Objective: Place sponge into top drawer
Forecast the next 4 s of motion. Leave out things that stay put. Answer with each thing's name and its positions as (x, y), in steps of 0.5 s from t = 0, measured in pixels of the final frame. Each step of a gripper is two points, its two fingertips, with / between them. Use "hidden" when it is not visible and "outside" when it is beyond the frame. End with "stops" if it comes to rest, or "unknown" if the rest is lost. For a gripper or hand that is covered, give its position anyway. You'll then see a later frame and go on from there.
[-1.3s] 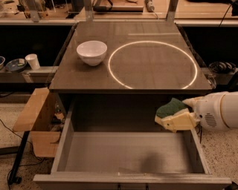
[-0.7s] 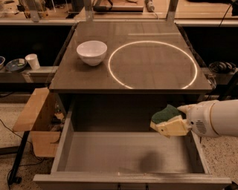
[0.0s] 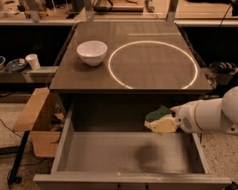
green and yellow sponge: (160, 118) (157, 121) (154, 125) (151, 128) (149, 132) (148, 135) (148, 140) (149, 146) (150, 151)
robot gripper: (150, 127)/(157, 112) (148, 129)/(154, 116) (146, 132)/(151, 120) (144, 135)/(149, 123) (142, 138)/(147, 127) (141, 141)/(146, 130) (140, 143)/(146, 132) (139, 144)/(145, 132) (138, 145)/(145, 133)

